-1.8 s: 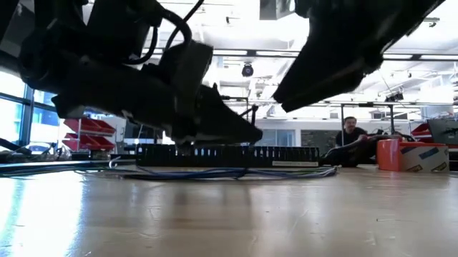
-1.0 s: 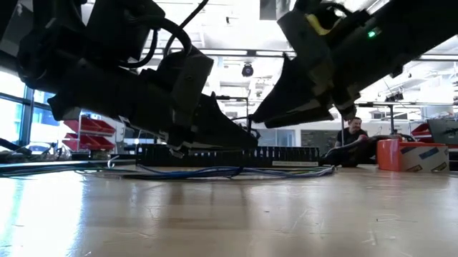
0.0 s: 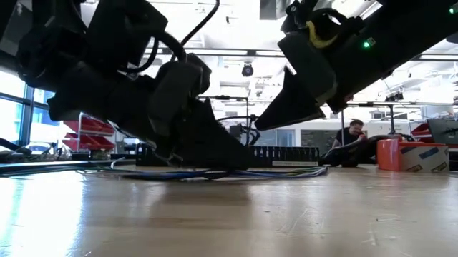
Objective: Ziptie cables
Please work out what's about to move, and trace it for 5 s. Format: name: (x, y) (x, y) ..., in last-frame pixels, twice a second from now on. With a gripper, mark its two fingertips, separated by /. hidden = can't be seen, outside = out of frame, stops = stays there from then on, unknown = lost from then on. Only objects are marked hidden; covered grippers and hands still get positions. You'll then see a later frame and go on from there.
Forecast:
black zip tie: (230, 145) (247, 128) (258, 140) (276, 146) (293, 145) (293, 145) (290, 144) (275, 140) (259, 136) (249, 135) (244, 127)
bundle of multicolored cables: (209, 173) (203, 171) (203, 176) (205, 179) (206, 180) (206, 180) (204, 179) (191, 177) (179, 174) (171, 172) (168, 167)
robot's left gripper: (248, 164)/(254, 159) (258, 108)/(261, 98) (259, 135)/(262, 130) (303, 192)/(304, 193) (299, 196)/(299, 196) (299, 197)/(299, 197) (299, 197)/(299, 197) (296, 190)/(299, 192) (273, 167)/(285, 176) (279, 157)/(292, 164) (272, 139)/(284, 143)
robot's right gripper: (258, 126)/(258, 126) (259, 119)/(259, 119) (269, 89)/(269, 89) (313, 58)/(313, 72) (329, 116)/(331, 132) (324, 109)/(324, 119) (327, 119)/(327, 125) (321, 116)/(321, 116) (308, 93)/(308, 93) (289, 112)/(289, 112) (283, 105)/(283, 105)

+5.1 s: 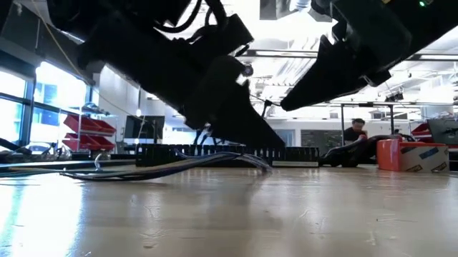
black zip tie: (243, 125) (232, 134) (230, 138) (227, 139) (223, 138) (222, 138) (219, 141) stops
bundle of multicolored cables: (168, 166) (162, 171) (159, 172) stops
robot's left gripper: (269, 137)/(281, 141) (257, 119)/(267, 116) (250, 100)/(257, 89) (259, 98)/(260, 95) (256, 107)/(256, 106) (255, 105)/(255, 105) (251, 109)/(251, 109) (251, 109)/(251, 109) (247, 108)/(247, 108) stops
robot's right gripper: (283, 106)/(283, 106) (279, 108)/(279, 108) (277, 110)/(277, 110) (269, 100)/(269, 100) (268, 99)/(268, 99) (272, 103)/(272, 103) (285, 115)/(284, 112) (258, 117)/(257, 115) (258, 111)/(258, 111) stops

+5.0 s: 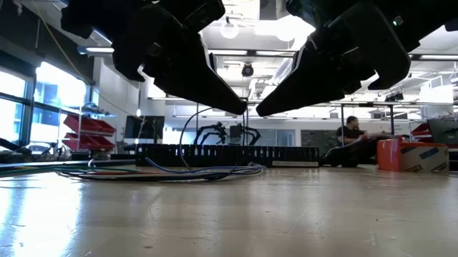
black zip tie: (215, 141) (216, 140) (217, 139) (217, 139) (217, 139) (217, 139) (217, 139) (216, 139) (216, 139) (228, 138) (232, 136)
robot's left gripper: (245, 109)/(245, 109) (246, 107)/(246, 107) (246, 107)/(246, 107) (246, 107)/(246, 107) (247, 106)/(247, 106) (247, 106)/(247, 106) (247, 107)/(247, 107) (250, 102)/(250, 102) (246, 106)/(246, 106) (233, 116)/(233, 116) (257, 104)/(257, 104)
robot's right gripper: (258, 111)/(258, 111) (259, 111)/(259, 111) (271, 102)/(269, 101) (260, 106)/(258, 104) (256, 109)/(255, 108) (254, 109)/(254, 109) (253, 108)/(253, 108) (253, 108)/(253, 108) (253, 108)/(253, 108) (277, 117)/(277, 117) (265, 103)/(265, 103)

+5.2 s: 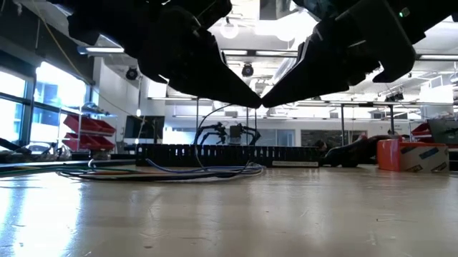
black zip tie: (232, 136) (232, 134) (236, 132) (240, 132) (237, 136) (235, 139) (236, 140) (240, 144) (243, 146) stops
robot's left gripper: (259, 102)/(260, 102) (260, 102)/(260, 102) (259, 94)/(259, 94) (236, 127)/(236, 127) (240, 123)/(240, 123) (240, 122)/(240, 122) (239, 123)/(239, 123) (231, 138)/(231, 138) stops
robot's right gripper: (264, 102)/(264, 102) (262, 99)/(262, 99) (277, 113)/(277, 113) (419, 168)/(419, 168) (369, 126)/(365, 126) (256, 116)/(255, 116) (247, 125)/(247, 125) (334, 174)/(334, 174) (338, 119)/(333, 120) (255, 114)/(254, 120) (237, 138)/(237, 138)

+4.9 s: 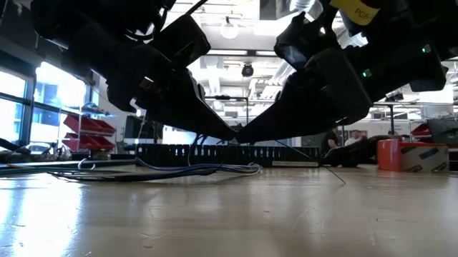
black zip tie: (243, 146) (243, 146) (259, 148) (306, 152) (324, 166) (324, 172) (328, 171) (325, 172) (329, 171) stops
robot's left gripper: (233, 135)/(233, 135) (231, 138)/(231, 138) (228, 143)/(228, 143) (234, 171)/(234, 171) stops
robot's right gripper: (237, 138)/(238, 138) (238, 138)/(238, 138) (280, 151)/(280, 151) (400, 138)/(400, 138) outside (316, 113)/(314, 114) (258, 172)/(256, 168) (247, 177)/(247, 175) (239, 175)/(239, 173) (241, 169)/(240, 166) (245, 170)/(244, 168)

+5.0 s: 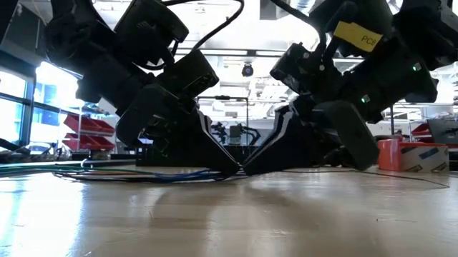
black zip tie: (330, 171) (326, 169) (329, 169) (335, 171) (340, 171) (342, 176) (342, 181) stops
robot's right gripper: (245, 170)/(244, 168) (243, 169)/(243, 167) (245, 171)/(245, 171) (287, 193)/(287, 193) (397, 197)/(397, 197) outside (286, 143)/(279, 142) (246, 179)/(246, 177) (253, 179)/(253, 179) (317, 205)/(317, 205) (316, 138)/(309, 139)

